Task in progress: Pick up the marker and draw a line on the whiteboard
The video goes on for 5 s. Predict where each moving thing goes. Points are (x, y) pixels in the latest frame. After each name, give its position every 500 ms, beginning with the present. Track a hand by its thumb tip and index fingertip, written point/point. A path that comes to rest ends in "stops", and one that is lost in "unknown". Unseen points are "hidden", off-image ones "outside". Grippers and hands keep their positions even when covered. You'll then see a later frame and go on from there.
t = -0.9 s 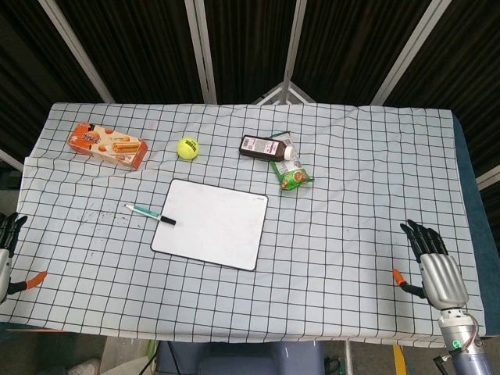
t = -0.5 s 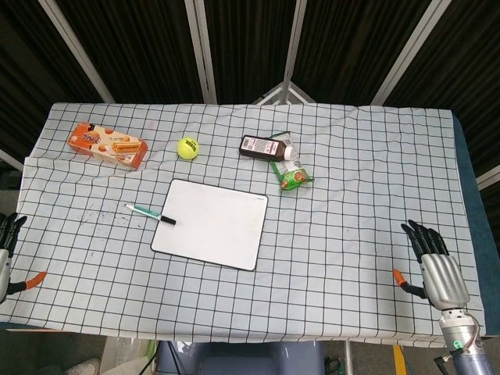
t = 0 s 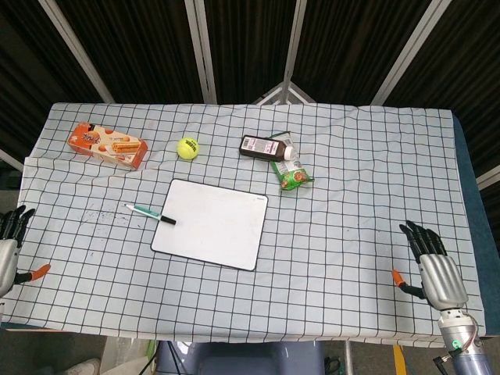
green and white marker with black cap: (151, 214) (151, 214) (151, 214) (151, 214) (152, 212) (160, 204) (189, 200) (217, 202) (228, 206) (229, 209) (229, 215)
left robot hand: (50, 265)/(34, 209) (98, 227)/(101, 201) (135, 223)/(138, 205) (147, 220)/(151, 208) (153, 218)/(155, 209) (163, 208)/(163, 200) (193, 204)/(191, 196) (220, 204)/(217, 197) (232, 208)/(228, 201) (234, 211)/(230, 205) (233, 218)/(229, 210)

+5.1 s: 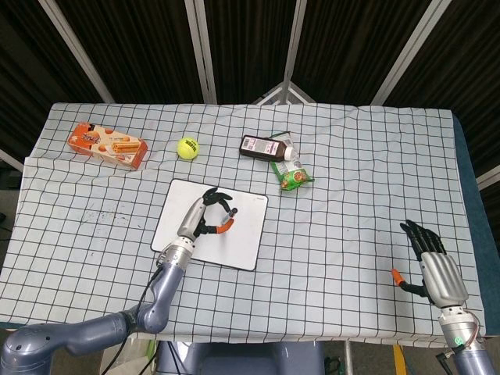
green and white marker with black cap: (229, 216) (226, 226) (222, 215) (228, 207) (232, 211) (231, 212) (224, 210) (204, 194) (175, 182) (150, 200) (145, 215)
left robot hand: (233, 220)/(229, 212) (230, 229)/(227, 221) (225, 217)/(222, 210) (232, 209)/(228, 202) (236, 213)/(233, 206) (235, 215)/(231, 207) (228, 212)/(225, 205) (208, 197)/(205, 190) (180, 185)/(177, 178) (154, 204)/(153, 197) (143, 223)/(143, 202)

